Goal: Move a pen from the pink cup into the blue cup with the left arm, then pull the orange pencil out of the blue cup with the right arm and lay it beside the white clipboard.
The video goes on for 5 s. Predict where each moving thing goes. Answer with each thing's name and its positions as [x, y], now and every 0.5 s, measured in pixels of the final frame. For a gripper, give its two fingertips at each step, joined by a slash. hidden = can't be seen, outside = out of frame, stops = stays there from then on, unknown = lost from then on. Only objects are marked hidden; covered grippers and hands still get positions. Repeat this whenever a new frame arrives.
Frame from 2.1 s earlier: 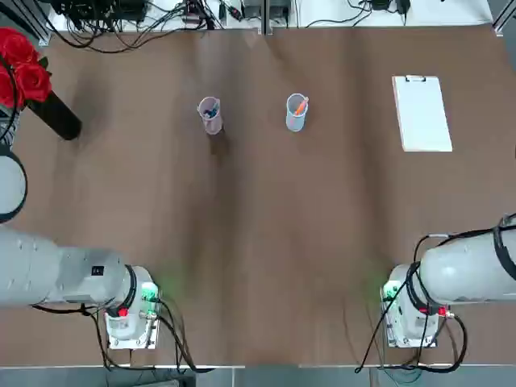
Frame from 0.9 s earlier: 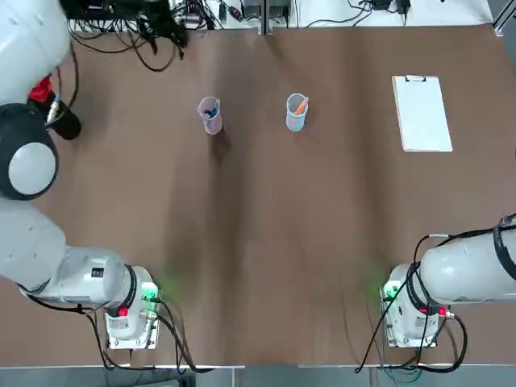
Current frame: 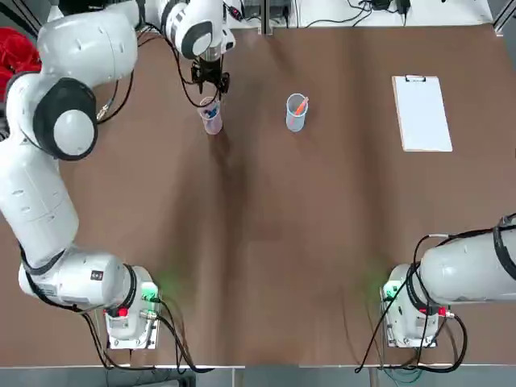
blue pen: [213, 114] [213, 114] [213, 114] [213, 114] [213, 114] [213, 113] [214, 106] [223, 80] [245, 75] [266, 75] [287, 79]
left gripper: [201, 94]/[221, 99] [209, 101]/[224, 106] [209, 101]/[223, 106] [210, 101]/[222, 106] [213, 101]/[218, 104] [214, 100]/[218, 102] [215, 92]/[219, 94] [222, 64]/[227, 66] [243, 58]/[247, 60] [263, 58]/[268, 59] [283, 64]/[288, 64]

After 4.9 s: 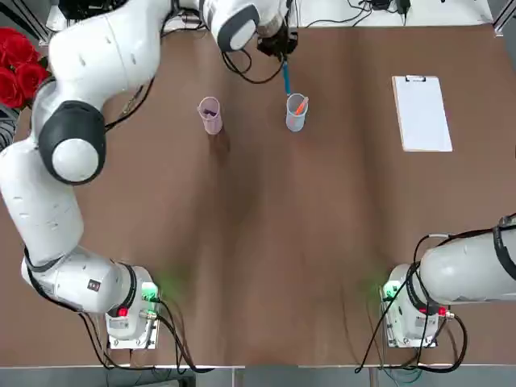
blue pen: [286, 76] [291, 93] [290, 91] [293, 106] stops
left gripper: [281, 60]/[286, 60] [288, 79]/[293, 78] [286, 78]/[291, 77] [284, 82]/[296, 81] [267, 70]/[291, 69] [230, 47]/[256, 49] outside outside outside outside outside
right gripper: outside outside outside outside outside [420, 12]/[448, 12] [372, 37]/[393, 42] [322, 77]/[341, 79] [303, 93]/[322, 94] [302, 97]/[318, 98] [303, 99]/[315, 100]

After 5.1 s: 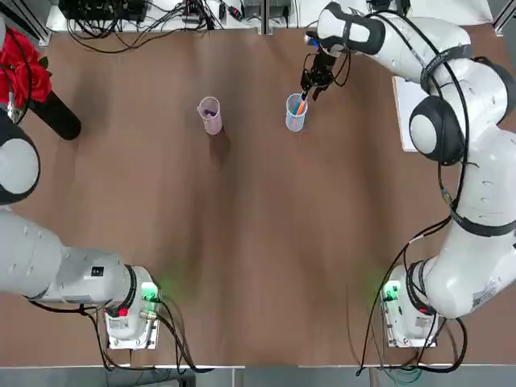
orange pencil: [298, 112] [299, 111] [299, 111] [299, 111] [299, 111] [300, 111] [300, 111] [302, 110] [305, 97] [325, 69] [359, 68]
right gripper: [303, 99]/[314, 100] [302, 101]/[311, 101] [302, 100]/[311, 101] [303, 100]/[310, 100] [303, 99]/[310, 100] [303, 99]/[309, 100] [303, 98]/[308, 100] [305, 97]/[310, 98] [309, 82]/[314, 83] [330, 50]/[335, 52] [364, 48]/[369, 49]

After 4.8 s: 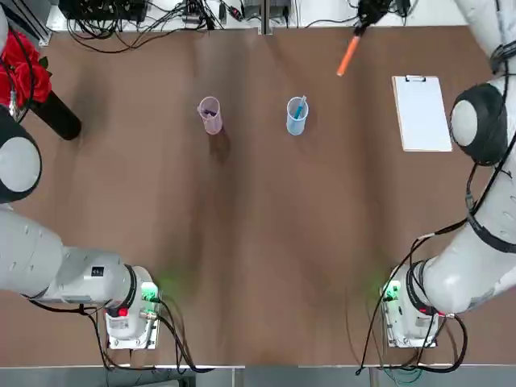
orange pencil: [349, 54] [375, 89] [387, 110] [376, 114] [374, 113] stops
right gripper: [356, 34]/[360, 35] [378, 69]/[383, 70] [388, 92]/[393, 93] [377, 97]/[382, 98] [373, 95]/[377, 95] [367, 99]/[372, 99] [365, 98]/[376, 97] [385, 68]/[403, 67] [412, 31]/[435, 30] [427, 9]/[455, 8] outside

